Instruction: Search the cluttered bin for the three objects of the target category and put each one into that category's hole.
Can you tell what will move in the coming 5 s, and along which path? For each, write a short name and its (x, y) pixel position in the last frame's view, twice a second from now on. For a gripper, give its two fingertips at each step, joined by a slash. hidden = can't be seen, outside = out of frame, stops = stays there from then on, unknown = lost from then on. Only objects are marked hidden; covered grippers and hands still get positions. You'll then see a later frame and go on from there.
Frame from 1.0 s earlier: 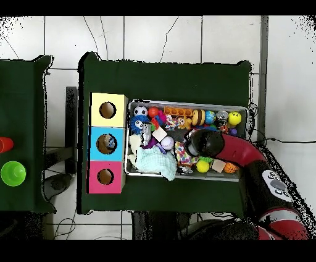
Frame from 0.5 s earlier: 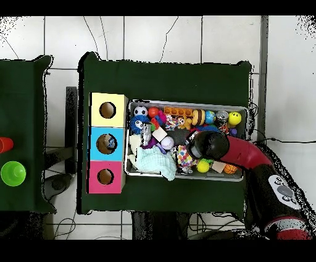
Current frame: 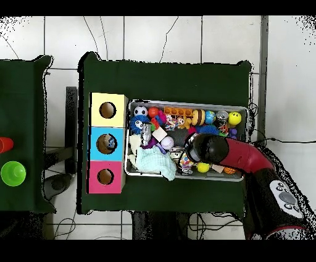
crushed silver can: (146, 134) (146, 134) (146, 134) (146, 134) (146, 134) hidden hidden (142, 136) (139, 135) (139, 134) hidden
gripper: (194, 143)/(197, 145) (190, 145)/(193, 148) (184, 148)/(188, 151) (172, 146)/(176, 148) (153, 142)/(156, 144) (140, 136)/(143, 139) (135, 131)/(138, 134) (143, 131)/(146, 134) (143, 124)/(146, 128) (119, 114)/(121, 118) (109, 109)/(112, 113)

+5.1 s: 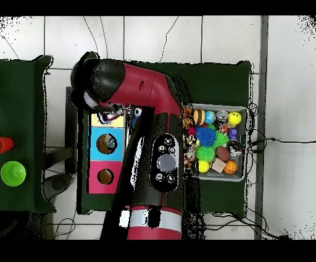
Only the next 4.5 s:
gripper: (110, 109)/(112, 113) (115, 111)/(116, 115) (132, 114)/(132, 114) (145, 114)/(145, 114) (146, 116)/(146, 116) (149, 120)/(149, 120) (156, 128)/(156, 128) (169, 137)/(169, 137) (176, 144)/(176, 144) (171, 140)/(171, 140)

